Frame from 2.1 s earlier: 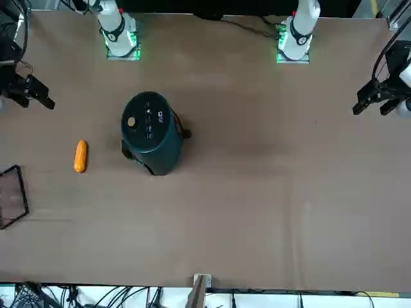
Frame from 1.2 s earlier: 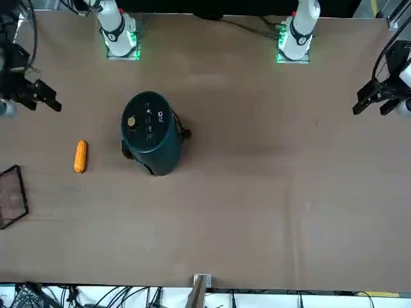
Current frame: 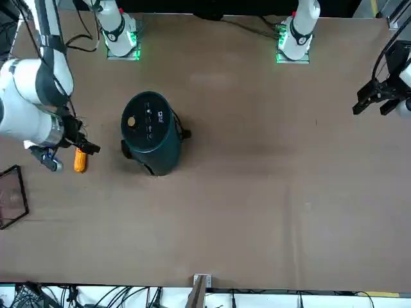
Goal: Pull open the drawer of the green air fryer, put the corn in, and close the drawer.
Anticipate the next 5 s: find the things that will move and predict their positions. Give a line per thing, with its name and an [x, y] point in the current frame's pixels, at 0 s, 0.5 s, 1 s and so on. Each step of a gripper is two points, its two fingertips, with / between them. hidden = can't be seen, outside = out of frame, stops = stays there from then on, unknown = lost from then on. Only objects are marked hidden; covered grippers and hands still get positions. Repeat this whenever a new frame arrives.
green air fryer drawer: [142, 152] [142, 152] [142, 152] [142, 152] [142, 152] [142, 152] [142, 152] [140, 152] [136, 153] [129, 154] [125, 155]
left gripper: [99, 150]/[86, 141] [110, 150]/[101, 133] [117, 151]/[112, 131] [120, 152]/[117, 130] [123, 153]/[121, 131] [129, 154]/[126, 133] [129, 153]/[127, 140] [126, 153]/[125, 144] [120, 156]/[119, 146] [110, 159]/[109, 149] [105, 161]/[103, 149]

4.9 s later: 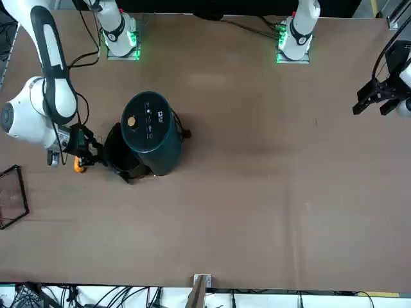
orange corn cob: [80, 156] [80, 156] [80, 156] [80, 156] [80, 156] [80, 156] [80, 156] [80, 156] [79, 158] [76, 151] [95, 147]
left gripper: [106, 161]/[105, 150] [101, 162]/[98, 145] [96, 162]/[91, 141] [82, 155]/[76, 150] [79, 151]/[74, 148] [82, 154]/[77, 151] [85, 156]/[77, 154] [88, 158]/[76, 157] [86, 160]/[74, 158] [84, 155]/[74, 151] [102, 150]/[93, 146]

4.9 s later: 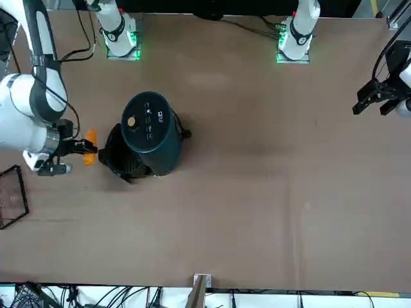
orange corn cob: [90, 147] [110, 146] [116, 144] [128, 152] [133, 157] [129, 162] stops
left gripper: [98, 150]/[88, 146] [116, 148]/[107, 145] [121, 148]/[112, 146] [110, 150]/[101, 147] [99, 152]/[90, 145] [87, 156]/[79, 140] [87, 159]/[81, 141] [92, 163]/[88, 143] [98, 166]/[95, 145] [102, 168]/[99, 146] [105, 168]/[102, 148]

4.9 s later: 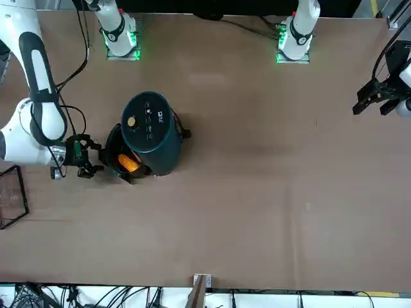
green air fryer drawer: [125, 155] [125, 155] [126, 155] [128, 155] [130, 154] [133, 154] [136, 154] [138, 153] [140, 153] [141, 153] [143, 153]
left gripper: [104, 168]/[101, 147] [106, 167]/[105, 151] [107, 164]/[105, 153] [111, 163]/[109, 151] [113, 161]/[111, 150] [116, 160]/[114, 149] [121, 159]/[119, 148] [123, 159]/[121, 148] [126, 159]/[124, 148] [128, 158]/[126, 148] [130, 158]/[128, 148]

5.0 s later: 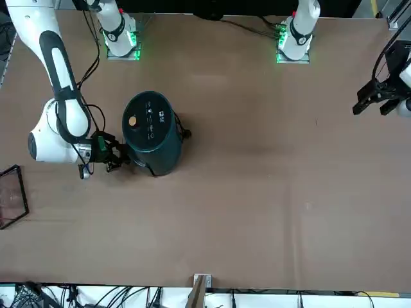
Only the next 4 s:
left gripper: [130, 158]/[128, 148] [130, 158]/[128, 148] [130, 159]/[127, 144] [130, 159]/[125, 140] [123, 156]/[116, 136] [106, 150]/[96, 131] [85, 141]/[69, 128] [63, 132]/[41, 124] [53, 128]/[28, 123]

